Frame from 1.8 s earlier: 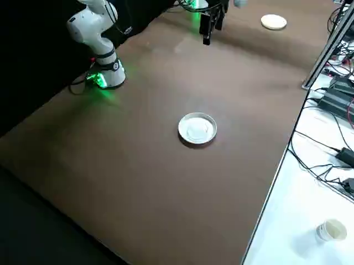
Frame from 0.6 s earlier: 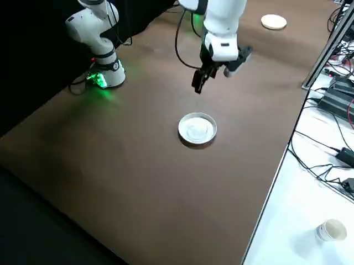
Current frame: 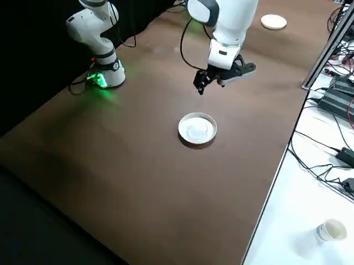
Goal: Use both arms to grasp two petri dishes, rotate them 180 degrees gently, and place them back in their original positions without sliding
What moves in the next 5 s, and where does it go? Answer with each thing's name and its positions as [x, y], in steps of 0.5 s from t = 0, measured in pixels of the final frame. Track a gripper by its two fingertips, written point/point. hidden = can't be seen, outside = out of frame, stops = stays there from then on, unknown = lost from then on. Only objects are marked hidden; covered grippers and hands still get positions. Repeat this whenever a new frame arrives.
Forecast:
robot's left gripper: outside outside outside outside [275, 0]/[287, 3] [272, 10]/[284, 13] [268, 16]/[277, 19] [268, 17]/[275, 20] [266, 19]/[273, 21] stops
robot's right gripper: [201, 93]/[221, 86] [201, 98]/[222, 102] [200, 110]/[219, 117] [198, 117]/[214, 125] [198, 124]/[210, 129] [200, 124]/[209, 128] [201, 127]/[208, 130] [201, 131]/[208, 134] [201, 131]/[207, 134] [200, 132]/[207, 135] [203, 133]/[205, 134]

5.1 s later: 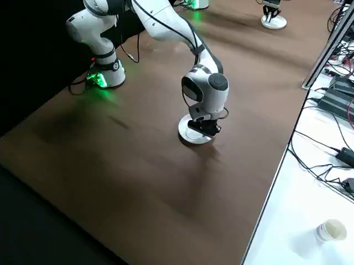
clear petri dish: [195, 130] [198, 127] [200, 124] [202, 121] [202, 121] [202, 121] [203, 122] [204, 124] [205, 124] stops
clear petri dish: [274, 21] [276, 16] [279, 11] [281, 7] [280, 5] [280, 3] [278, 10] [275, 17] [274, 21] stops
robot's left gripper: [267, 20]/[270, 21] [268, 20]/[269, 20] [271, 18]/[271, 18] [277, 5]/[277, 5] [280, 3]/[280, 3] [281, 4]/[281, 4] [283, 11]/[282, 11] [281, 17]/[280, 17] [276, 23]/[276, 23] [277, 23]/[277, 23] [280, 22]/[279, 22]
robot's right gripper: [204, 133]/[205, 134] [210, 130]/[211, 130] [213, 124]/[214, 124] [213, 122]/[213, 122] [210, 119]/[210, 119] [211, 118]/[211, 118] [212, 117]/[213, 117] [212, 118]/[212, 117] [208, 117]/[208, 116] stops

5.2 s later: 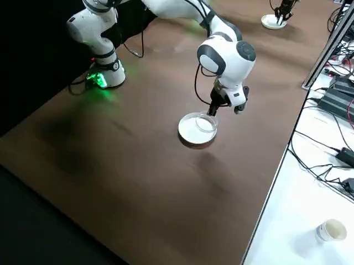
clear petri dish: [207, 122] [210, 123] [208, 125] [203, 127] [199, 129] stops
robot's left gripper: [281, 23]/[278, 22] [286, 22]/[276, 19] [290, 15]/[284, 9] [288, 7]/[289, 1] outside outside outside outside outside outside outside
robot's right gripper: [209, 114]/[209, 113] [209, 114]/[209, 113] [206, 114]/[205, 113] [200, 116]/[200, 115] [194, 121]/[193, 120] [193, 125]/[187, 120] [211, 122]/[196, 109] [225, 113]/[215, 97] [228, 94]/[229, 77] [219, 64]/[231, 50] [209, 44]/[223, 31]

